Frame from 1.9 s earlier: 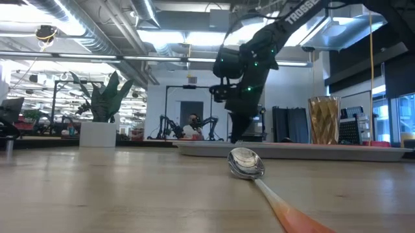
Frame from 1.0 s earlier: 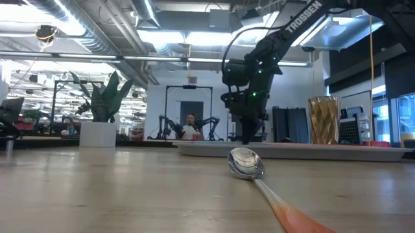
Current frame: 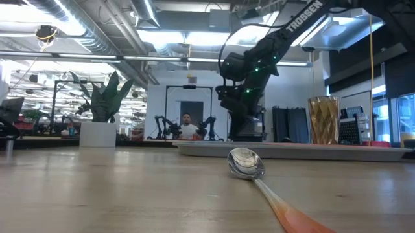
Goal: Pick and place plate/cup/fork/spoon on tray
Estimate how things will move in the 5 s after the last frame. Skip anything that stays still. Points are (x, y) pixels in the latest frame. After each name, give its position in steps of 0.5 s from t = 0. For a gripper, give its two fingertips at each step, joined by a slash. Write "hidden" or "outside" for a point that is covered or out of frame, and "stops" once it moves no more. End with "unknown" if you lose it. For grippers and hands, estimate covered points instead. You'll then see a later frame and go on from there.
metal fork: (230, 142) (228, 142) (221, 142) (213, 142) (208, 142) stops
robot's left gripper: outside outside outside outside outside outside outside outside (197, 46)/(204, 36) (236, 117)/(245, 107) (232, 138)/(239, 134)
robot's right gripper: (231, 138)/(231, 138) (234, 148)/(234, 148) (225, 146)/(225, 146) (218, 149)/(218, 149) (212, 145)/(212, 145) (212, 137)/(212, 137) (237, 94)/(237, 94) (299, 28)/(299, 29) (360, 13)/(359, 13) outside (392, 26)/(391, 27)

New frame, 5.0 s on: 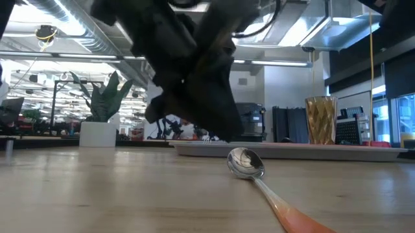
metal spoon with orange handle: (274, 197) (274, 197) (272, 195) (271, 194) (271, 194) (271, 194) (270, 195) (311, 153) (343, 124) (339, 141) (334, 157)
robot's left gripper: (232, 138)/(239, 134) (223, 149)/(229, 145) (221, 164)/(227, 160) (227, 159)/(231, 156) (244, 147)/(248, 141) (243, 151)/(247, 146) (243, 158)/(247, 154) (252, 169)/(253, 168) (253, 169)/(253, 169) (255, 162)/(255, 162) (268, 143)/(268, 143)
robot's right gripper: (392, 26)/(391, 27) (402, 27)/(401, 27) (404, 27)/(403, 28) (410, 27)/(409, 28) (413, 27)/(412, 27) outside outside/(414, 27) outside stops

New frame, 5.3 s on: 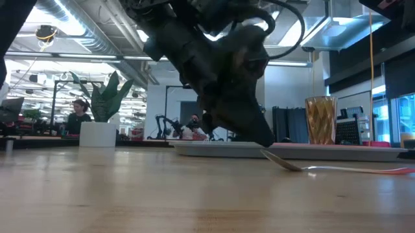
metal spoon with orange handle: (332, 168) (332, 168) (332, 168) (332, 168) (332, 168) (332, 168) (332, 168) (336, 168) (347, 168) stops
robot's left gripper: (270, 142)/(270, 142) (270, 123)/(268, 121) (262, 112)/(260, 116) (255, 123)/(253, 127) (257, 129)/(253, 133) (262, 130)/(259, 134) (264, 134)/(260, 138) (261, 139)/(258, 142) (260, 152)/(256, 156) (279, 134)/(276, 138) (290, 129)/(287, 133)
robot's right gripper: outside outside outside/(414, 29) (402, 33)/(400, 34) (402, 33)/(400, 34) (403, 33)/(400, 34) (402, 33)/(400, 34) (402, 33)/(400, 34) stops

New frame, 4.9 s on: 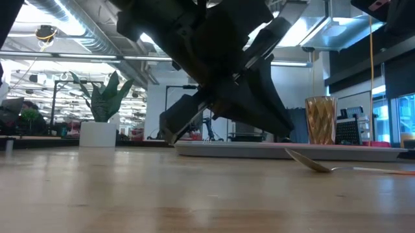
metal spoon with orange handle: (347, 168) (347, 168) (347, 168) (347, 169) (347, 169) (346, 170) (346, 170) (346, 170) (346, 170) (335, 164) (308, 151)
robot's left gripper: (290, 129)/(287, 133) (290, 136)/(287, 140) (290, 137)/(287, 141) (291, 143)/(288, 147) (293, 151)/(290, 155) (289, 123)/(288, 126) (232, 27)/(229, 27) outside outside outside outside
robot's right gripper: (399, 33)/(397, 34) (399, 33)/(397, 34) (399, 33)/(397, 34) (399, 33)/(397, 34) (399, 33)/(397, 34) (384, 38)/(382, 39) (358, 72)/(357, 76) (364, 150)/(362, 150) (343, 167)/(342, 166) (347, 188)/(346, 187) (302, 163)/(302, 163)

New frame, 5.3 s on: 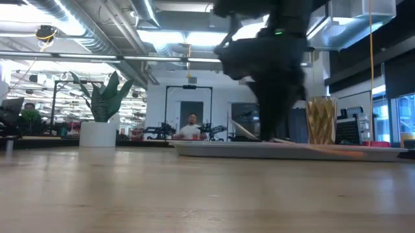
metal spoon with orange handle: (292, 142) (241, 110) (219, 107) (215, 120) (212, 132) (209, 142) stops
robot's left gripper: outside outside outside outside outside outside outside outside (185, 38)/(184, 37) (230, 68)/(230, 68) (240, 69)/(240, 69)
robot's right gripper: (264, 141)/(264, 141) (224, 110)/(224, 110) (213, 113)/(213, 113) (211, 133)/(211, 133) (212, 150)/(212, 150) (207, 148)/(210, 150) (206, 147)/(209, 148) (223, 105)/(225, 106) (277, 68)/(279, 69) (327, 82)/(327, 81) (329, 107)/(329, 107)

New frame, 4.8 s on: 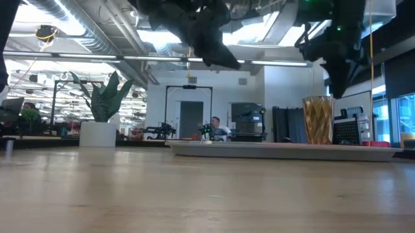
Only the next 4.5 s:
gold faceted cup: (318, 120) (318, 120) (318, 120) (316, 121) (314, 123) (309, 128) (306, 131) stops
robot's left gripper: (240, 67)/(240, 67) (240, 69)/(240, 69) (244, 61)/(244, 61) (247, 52)/(247, 52) (247, 52)/(247, 52) (239, 70)/(239, 70) (237, 73)/(237, 73) (232, 78)/(232, 79) (214, 92)/(212, 92) (249, 78)/(248, 80)
robot's right gripper: (336, 99)/(336, 99) (328, 118)/(328, 118) (336, 127)/(337, 127) (335, 136)/(335, 135) (341, 136)/(341, 136) (327, 116)/(327, 116) (321, 109)/(322, 109) (319, 114)/(321, 115) (334, 111)/(337, 112) (329, 110)/(330, 110)

